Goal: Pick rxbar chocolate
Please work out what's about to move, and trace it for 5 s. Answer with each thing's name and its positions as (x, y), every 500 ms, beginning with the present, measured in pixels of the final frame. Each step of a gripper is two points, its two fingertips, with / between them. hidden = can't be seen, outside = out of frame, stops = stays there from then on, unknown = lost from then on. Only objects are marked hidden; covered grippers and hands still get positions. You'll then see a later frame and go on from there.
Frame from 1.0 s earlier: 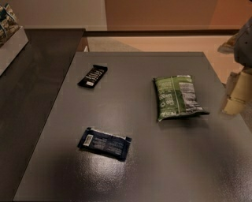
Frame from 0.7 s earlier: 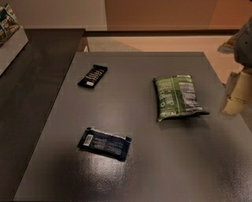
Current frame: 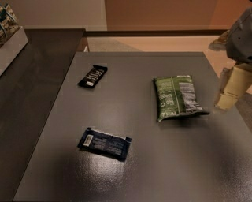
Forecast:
robot gripper: (219, 110)/(211, 47) (198, 103)/(191, 44) (176, 97)/(173, 43) (155, 91)/(157, 43) (137, 86)/(144, 43) (129, 84)/(138, 46) (120, 84)/(132, 50) (110, 88)/(122, 57) (99, 92)/(111, 62) (94, 94)/(106, 64) (90, 95)/(102, 65)

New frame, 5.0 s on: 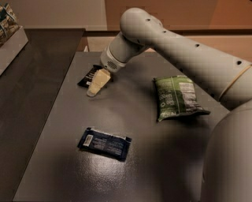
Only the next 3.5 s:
black chocolate RXBAR: (93, 77) (93, 77) (92, 78) (91, 77) (92, 74) (90, 67) (88, 58) (88, 52)
robot gripper: (90, 95)/(102, 65) (89, 92)/(99, 68) (88, 90)/(94, 72) (89, 85)/(93, 75) (91, 81)/(94, 73) (89, 75)/(92, 66) (88, 66)/(91, 57) (89, 60)/(91, 50)

